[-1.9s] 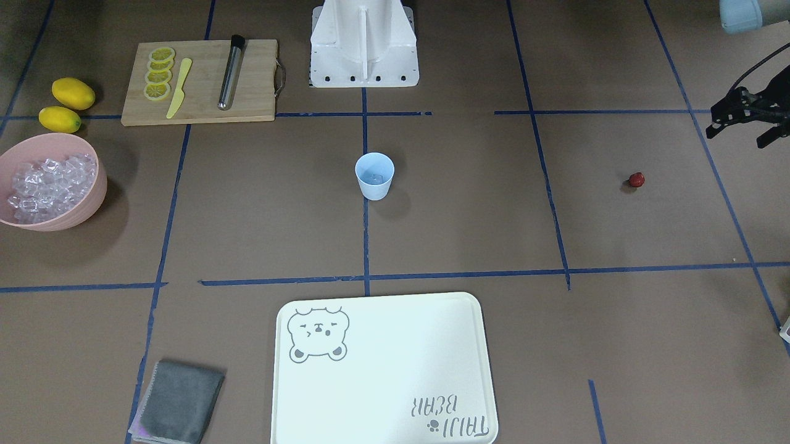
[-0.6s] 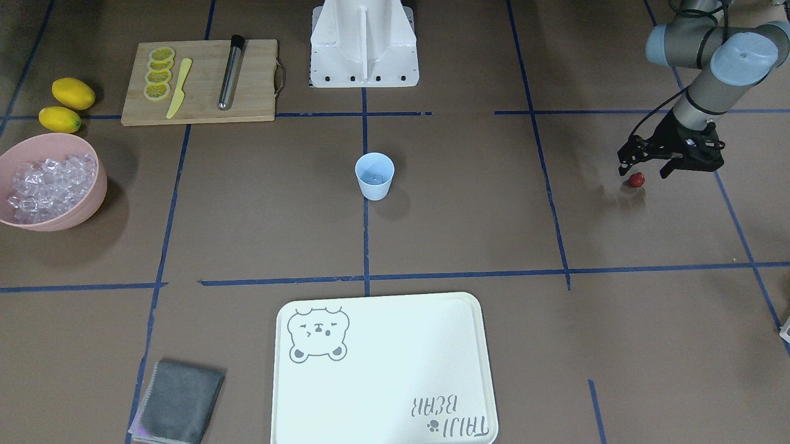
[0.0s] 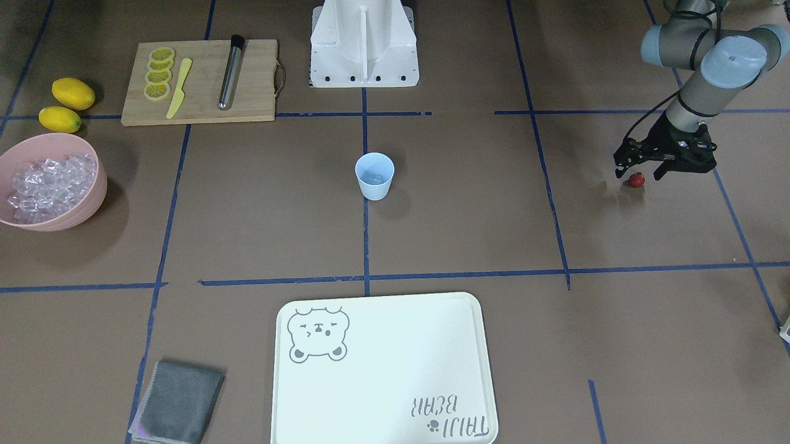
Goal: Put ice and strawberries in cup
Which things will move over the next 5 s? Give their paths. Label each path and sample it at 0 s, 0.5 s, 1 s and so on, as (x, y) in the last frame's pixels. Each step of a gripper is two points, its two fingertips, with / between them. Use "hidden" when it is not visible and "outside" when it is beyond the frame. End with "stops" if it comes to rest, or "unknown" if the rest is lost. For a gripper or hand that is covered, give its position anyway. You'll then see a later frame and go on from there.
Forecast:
red strawberry: (636, 180) (636, 180) (636, 173) (637, 160) (633, 147) (601, 126) (549, 116) (488, 131) (425, 149) (386, 162) (383, 168)
black robot gripper: (618, 176)/(657, 179) (622, 179)/(650, 181) (625, 173)/(647, 175) (627, 160)/(646, 163) (625, 147)/(641, 149) (592, 127)/(610, 129) (539, 117)/(557, 121) (478, 132)/(496, 135) (416, 150)/(434, 151) (379, 162)/(401, 162) (378, 163)/(414, 163)

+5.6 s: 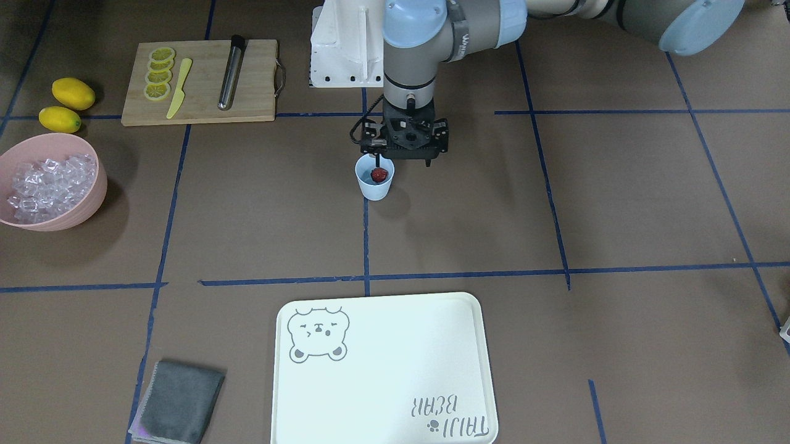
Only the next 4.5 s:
black robot gripper: (377, 164)/(428, 164) (500, 156)/(547, 159) (624, 149)/(665, 154) (748, 141)/(784, 149) outside outside outside outside outside outside

